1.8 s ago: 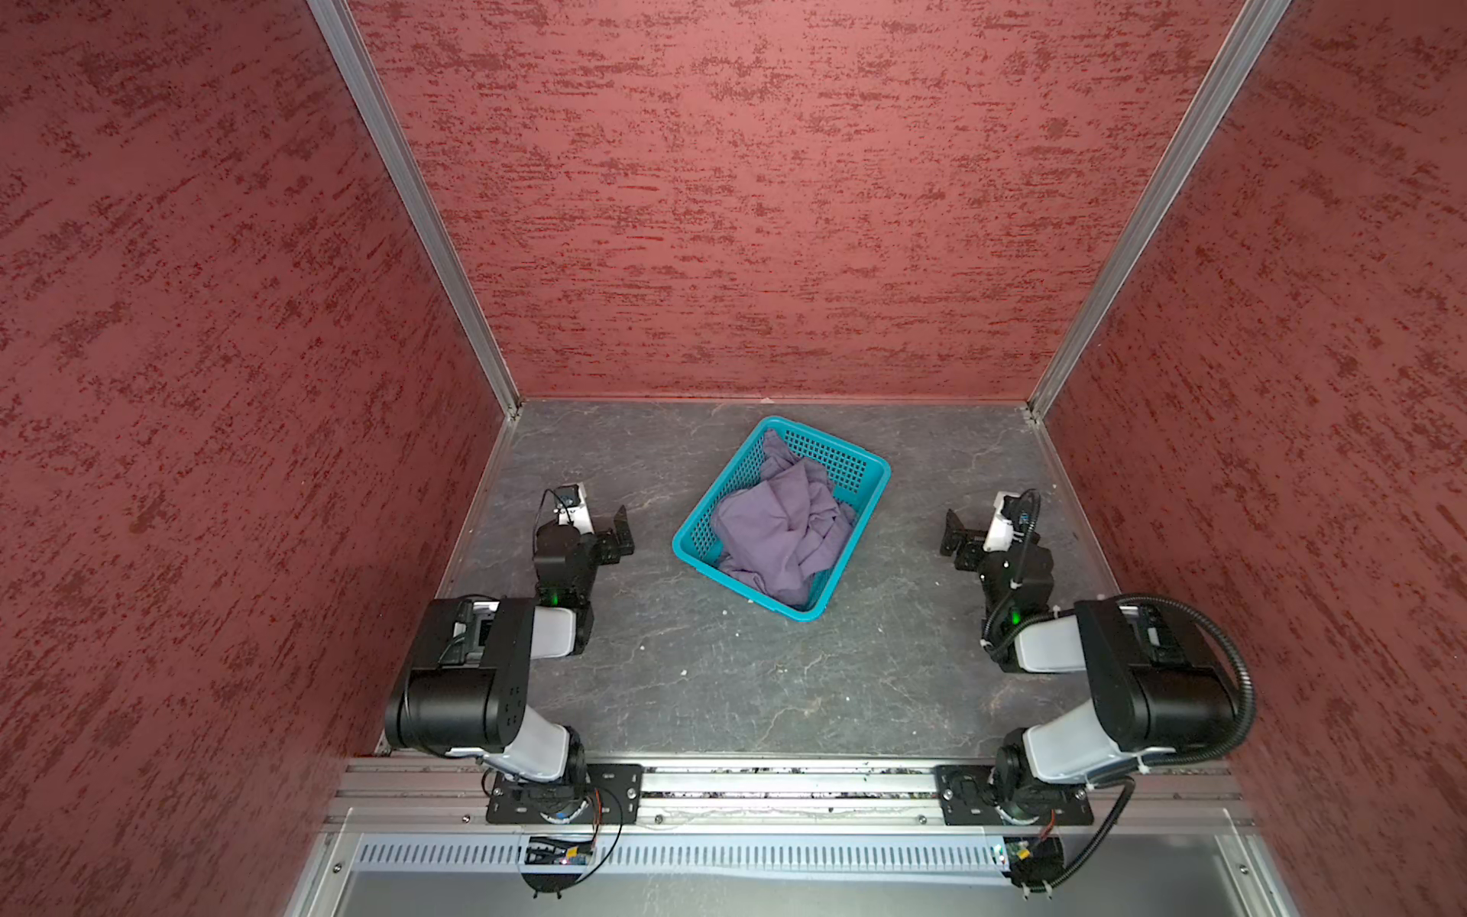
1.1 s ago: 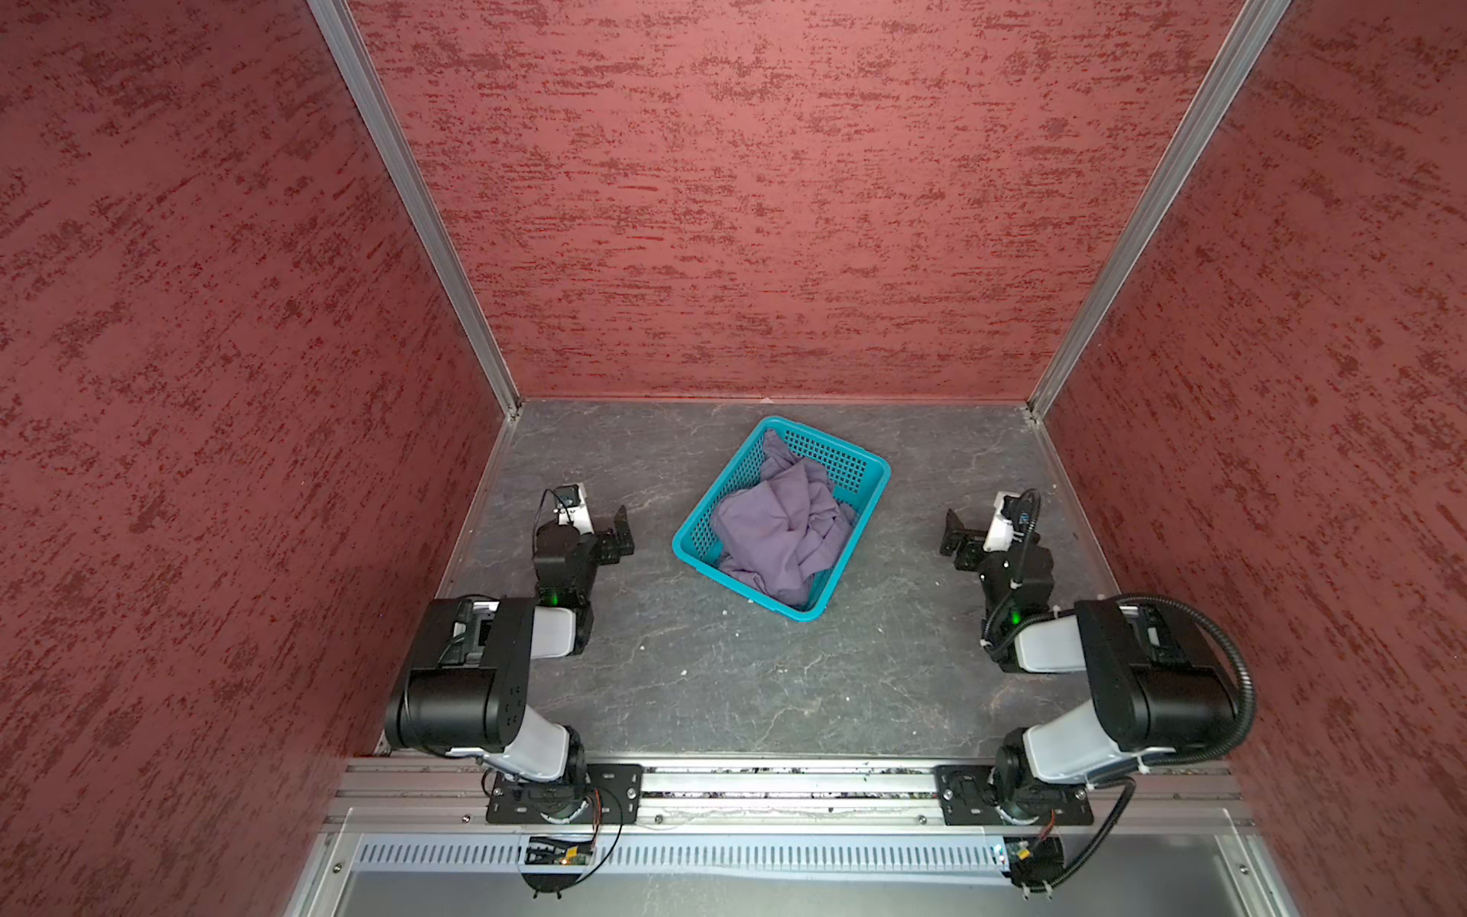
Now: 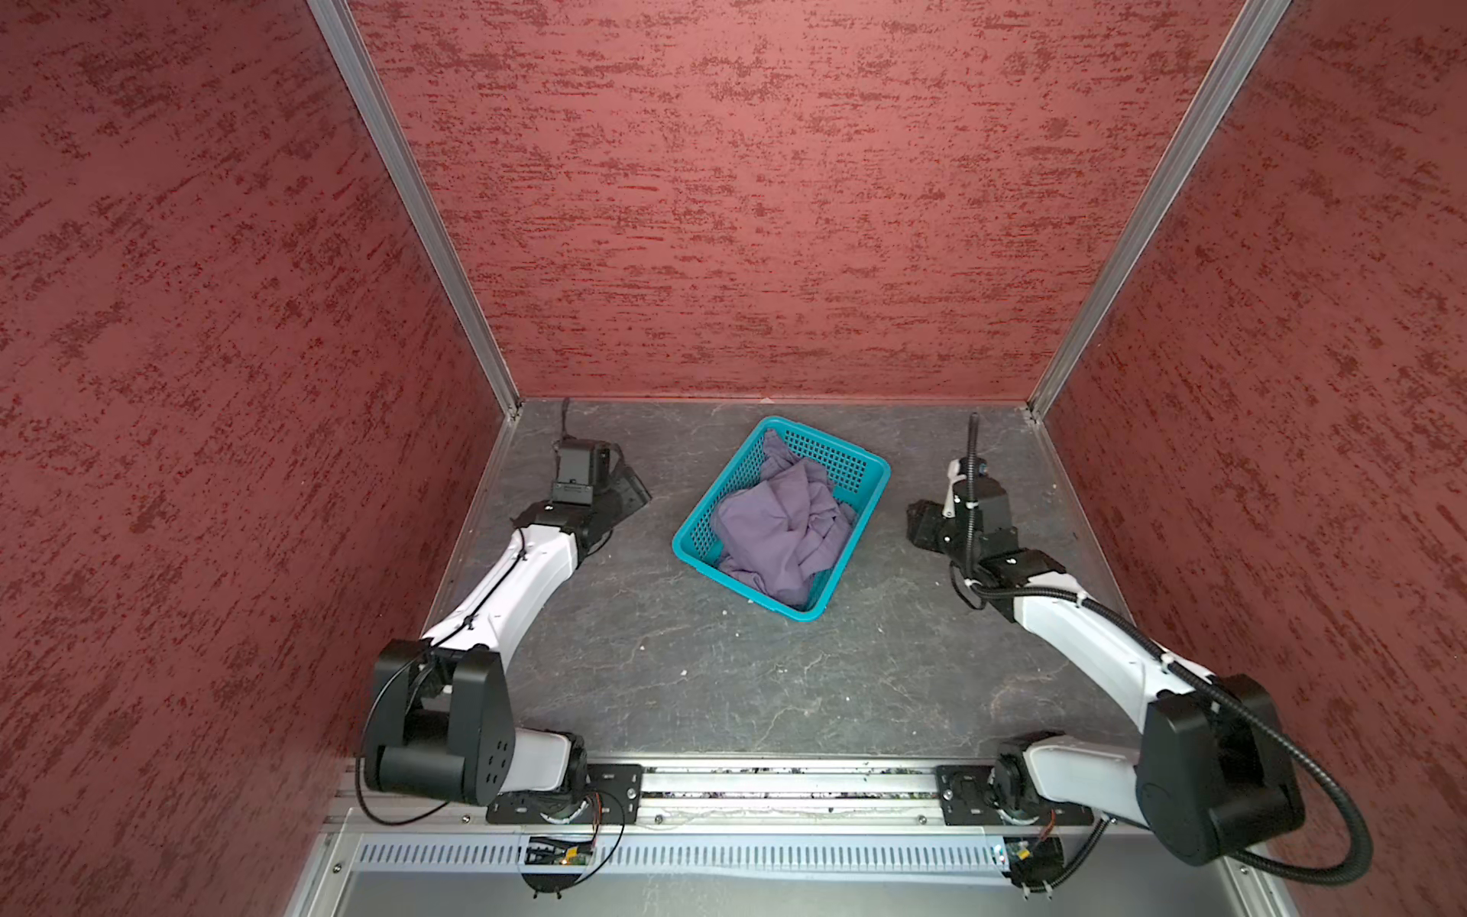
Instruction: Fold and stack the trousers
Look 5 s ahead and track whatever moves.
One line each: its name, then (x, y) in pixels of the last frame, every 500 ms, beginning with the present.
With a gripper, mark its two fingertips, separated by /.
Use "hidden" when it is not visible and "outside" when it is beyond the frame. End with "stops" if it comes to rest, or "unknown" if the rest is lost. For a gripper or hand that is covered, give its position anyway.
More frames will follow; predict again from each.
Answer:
teal plastic basket: (782, 516) (793, 517) (850, 510) (909, 507) (924, 507) stops
purple trousers: (782, 525) (791, 527) (841, 519) (898, 517) (912, 518) (908, 509) (858, 443) (777, 428) (744, 535) stops
robot's left gripper: (606, 505)/(638, 483) (699, 520)/(728, 508) (776, 517)/(804, 504) (848, 524)/(876, 510) (805, 495)/(833, 477) (685, 486)/(716, 462) (680, 481)/(725, 456) (636, 483)/(681, 452) (642, 500)/(686, 468) (744, 481)/(789, 465) (814, 501)/(848, 495)
robot's right gripper: (911, 510)/(940, 517) (813, 487)/(862, 487) (833, 481)/(882, 484) (909, 491)/(961, 505) (895, 522)/(945, 539) (908, 515)/(912, 517) (894, 376)/(900, 378) (776, 391)/(782, 390) (809, 508)/(851, 501) (861, 535)/(889, 532) (936, 513)/(966, 519)

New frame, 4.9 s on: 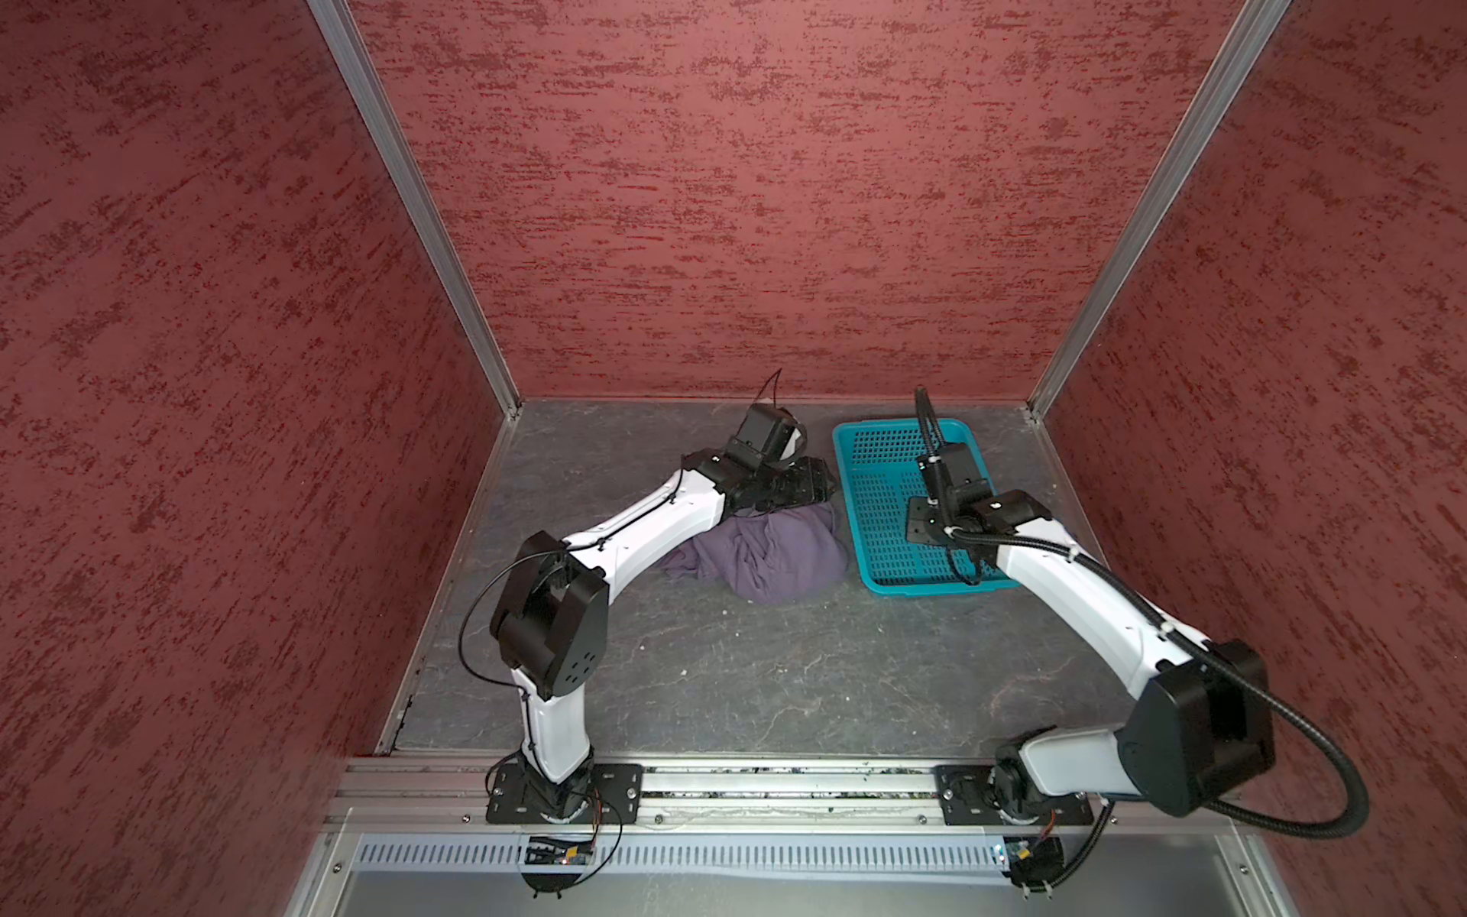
teal plastic basket: (924, 507) (924, 507) (944, 495) (935, 479) (924, 463) (919, 463) (920, 463) (915, 470) (904, 466) (887, 449) (926, 430)
robot's left gripper: (801, 493)/(835, 486) (847, 517)/(882, 512) (878, 481)/(917, 474) (808, 462)/(847, 449) (755, 488)/(797, 474) (841, 488)/(877, 491) (854, 543)/(893, 547) (850, 506)/(886, 501) (852, 470)/(885, 463) (733, 462)/(767, 448) (702, 496)/(736, 480)
robot's right gripper: (912, 521)/(940, 524) (998, 548)/(1039, 570) (955, 564)/(984, 588) (871, 553)/(899, 573) (787, 488)/(816, 502) (955, 462)/(988, 480) (955, 515)/(980, 530) (899, 533)/(927, 561) (895, 526)/(920, 549) (891, 507)/(897, 515) (875, 492)/(876, 497)

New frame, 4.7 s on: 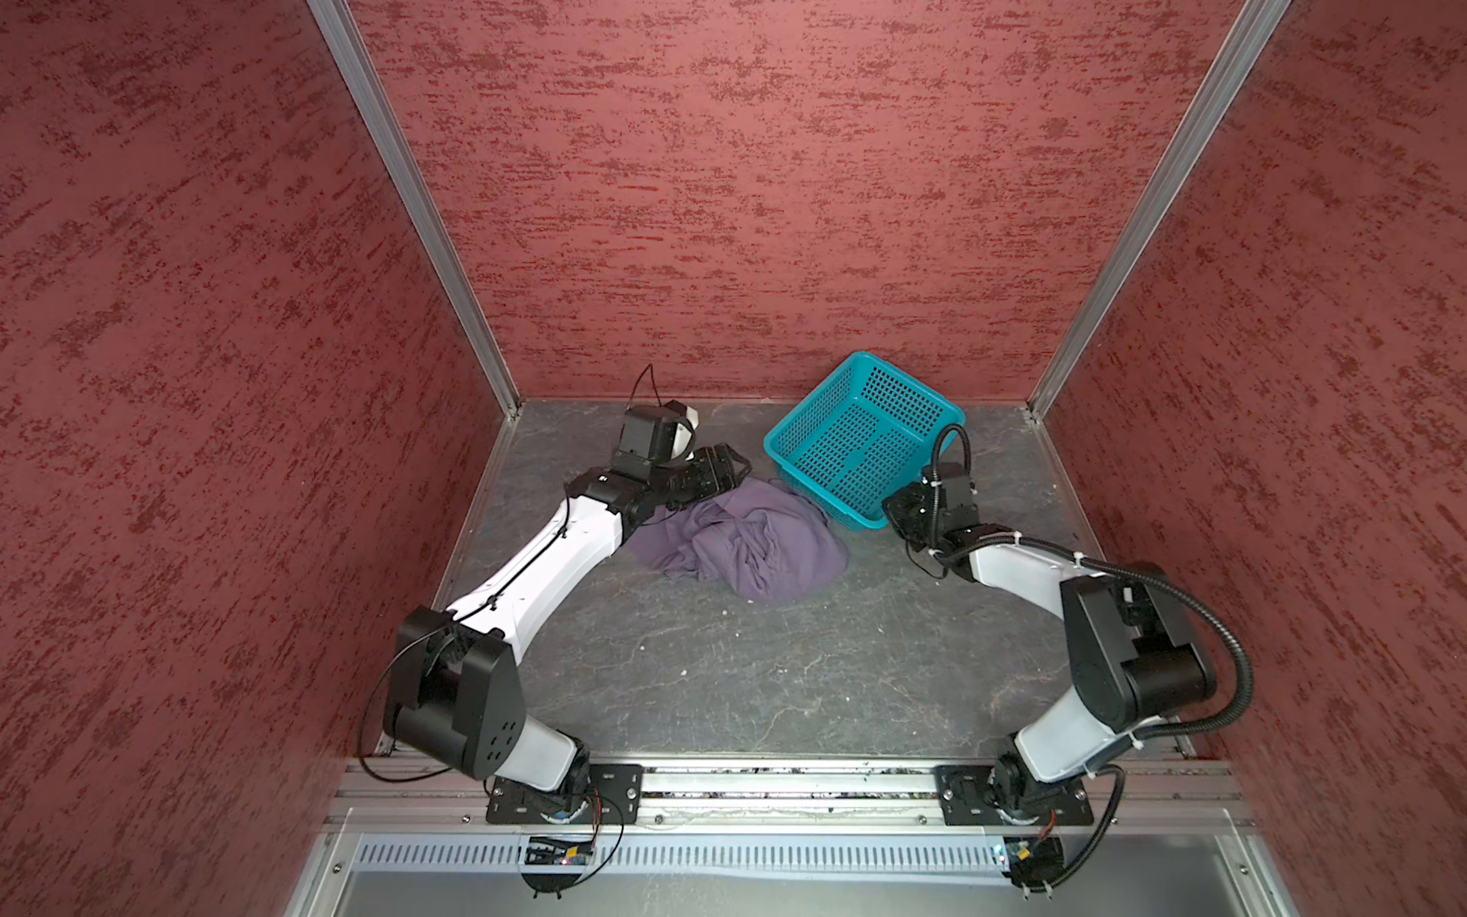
teal plastic basket: (864, 438) (957, 426) (1016, 430) (976, 430) (965, 429) stops
purple trousers: (747, 536) (747, 536) (747, 536) (747, 536) (747, 536) (747, 536) (747, 536) (747, 536) (747, 538) (730, 507) (739, 467)
robot's left gripper: (715, 480)/(750, 465) (703, 505)/(736, 490) (703, 523)/(734, 506) (708, 520)/(743, 502) (719, 514)/(756, 496) (720, 511)/(757, 494) (695, 520)/(734, 501) (693, 523)/(731, 504) (712, 537)/(755, 519) (728, 527)/(780, 526) (717, 513)/(777, 519)
robot's right gripper: (886, 501)/(889, 506) (894, 494)/(895, 499) (983, 495)/(983, 501) (937, 466)/(937, 485) (941, 452)/(948, 479) (930, 512)/(931, 512) (903, 479)/(903, 479) (898, 471)/(899, 471) (794, 499)/(823, 507) (743, 480)/(744, 480) (760, 388)/(762, 388)

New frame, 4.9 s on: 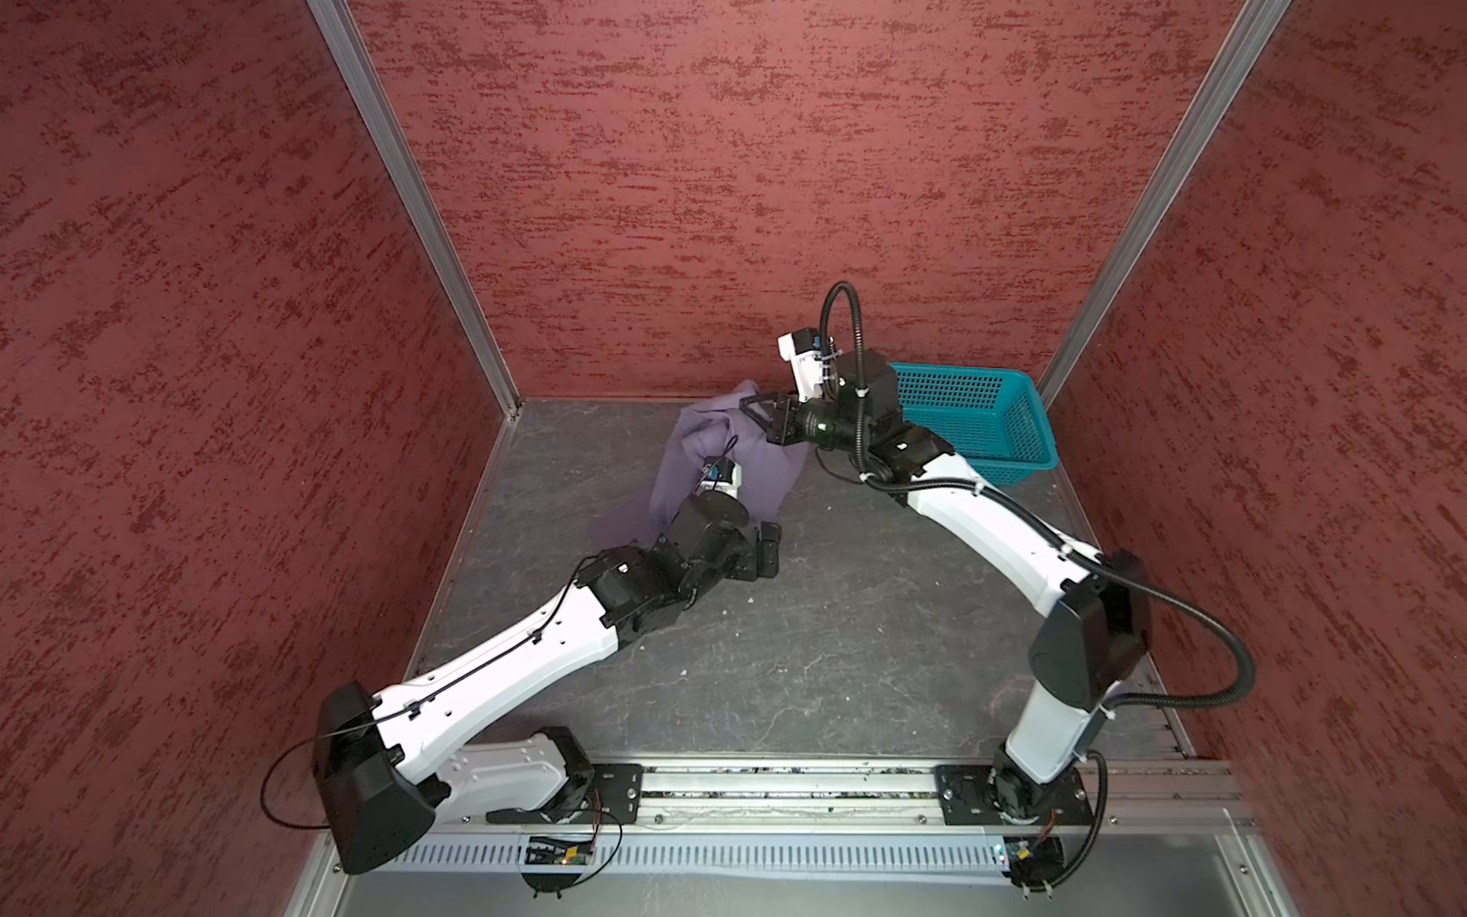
purple trousers: (713, 470) (844, 454) (790, 521) (766, 552) (766, 552) (766, 552) (766, 552) (766, 552) (766, 552) (813, 535) (825, 528)
robot's left gripper: (721, 525)/(778, 531) (670, 470)/(732, 464) (630, 497)/(690, 483) (735, 529)/(791, 534) (820, 580)/(872, 603) (851, 532)/(851, 533) (842, 412)/(856, 415) (821, 541)/(864, 559) (805, 571)/(844, 590) (851, 533)/(853, 533) (805, 346)/(806, 346)
robot's right gripper: (744, 402)/(746, 402) (864, 301)/(866, 301) (709, 372)/(726, 377) (855, 426)/(882, 436) (938, 485)/(964, 502) (927, 499)/(948, 514) (930, 491)/(951, 504) (947, 484)/(972, 499) (955, 480)/(981, 497) (956, 483)/(981, 499) (972, 483)/(998, 499)

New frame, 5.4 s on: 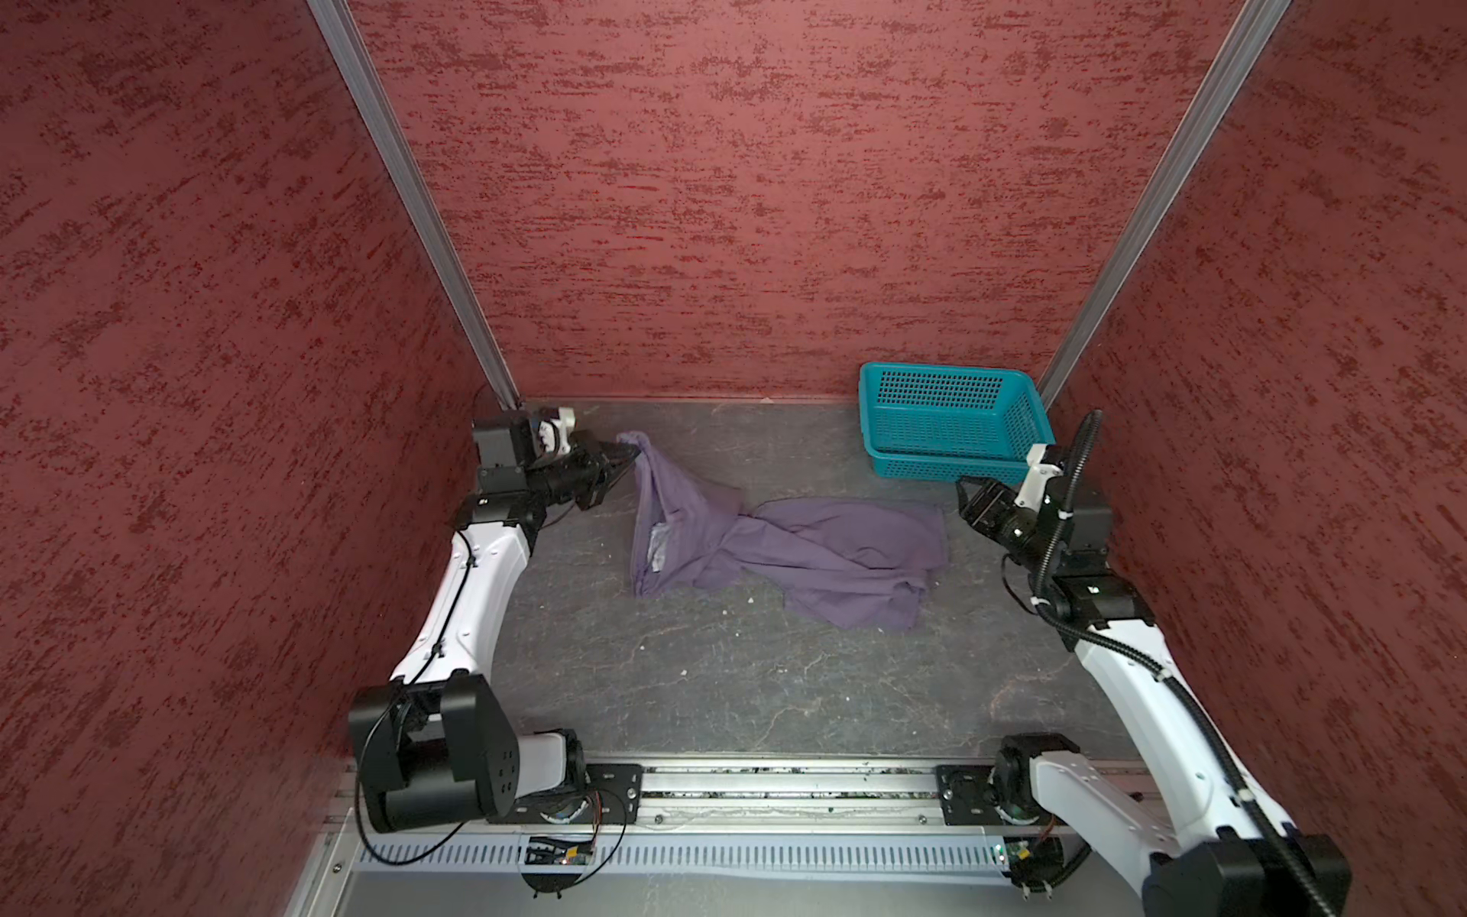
purple trousers: (777, 541) (768, 549) (763, 550) (753, 547) (726, 533) (695, 499) (730, 476) (779, 454) (829, 433) (706, 523) (631, 565)
robot's left gripper: (639, 448)/(640, 446) (587, 506)/(608, 467) (600, 585)/(637, 551) (627, 585)/(645, 572) (616, 444)/(617, 443) (614, 337)/(616, 337) (605, 346)/(606, 345) (577, 345)/(578, 345) (613, 337)/(614, 337) (516, 417)/(517, 416) (506, 446)/(507, 445)
robot's right gripper: (960, 479)/(985, 494) (890, 515)/(919, 523) (848, 546)/(877, 548) (845, 538)/(874, 540) (845, 534)/(871, 536) (799, 495)/(831, 489) (700, 462)/(729, 445) (748, 438)/(749, 438) (934, 268)/(935, 268) (747, 469)/(756, 466) (812, 556)/(833, 549)

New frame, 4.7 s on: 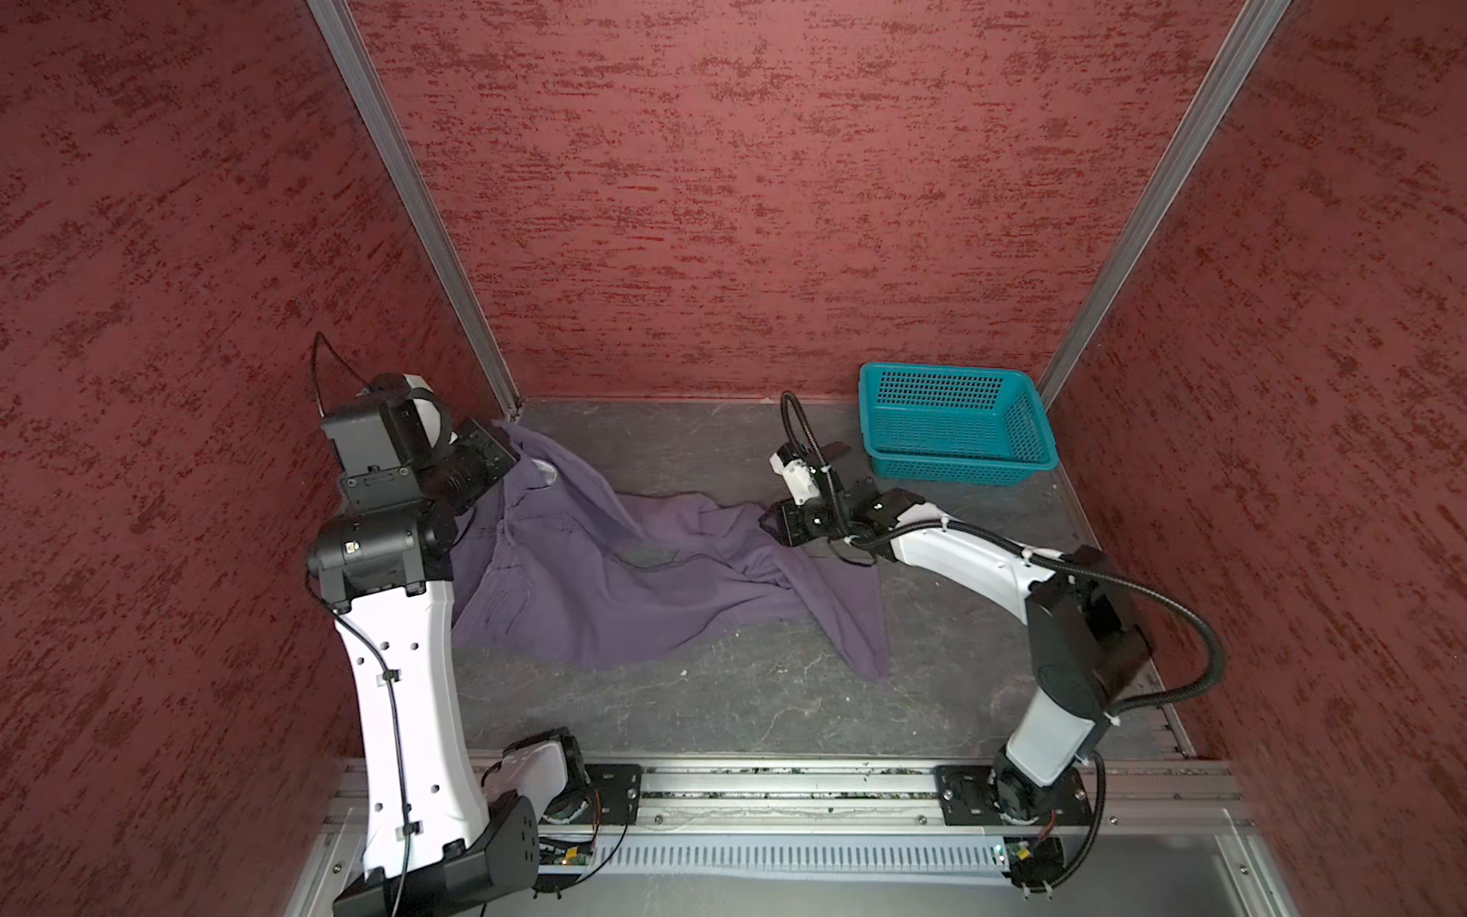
purple trousers: (635, 564) (628, 566) (632, 553) (666, 530) (705, 516) (703, 518) (699, 516) (704, 520) (708, 520) stops
robot's left gripper: (502, 434)/(503, 433) (506, 438)/(506, 438) (513, 438)/(514, 438) (511, 383)/(512, 382) (508, 413)/(508, 412) (565, 406)/(566, 405) (561, 407)/(567, 401) (551, 407)/(564, 394) (555, 508)/(562, 499) (539, 594)/(556, 564) (552, 598)/(568, 570)
robot's right gripper: (761, 520)/(778, 514) (827, 615)/(856, 607) (829, 632)/(836, 630) (1018, 466)/(1020, 467) (1095, 488)/(1097, 489) (1011, 510)/(1013, 511) (997, 480)/(1016, 491) (1013, 478)/(1039, 493) (834, 556)/(865, 554) (796, 584)/(800, 583) (810, 504)/(811, 503)

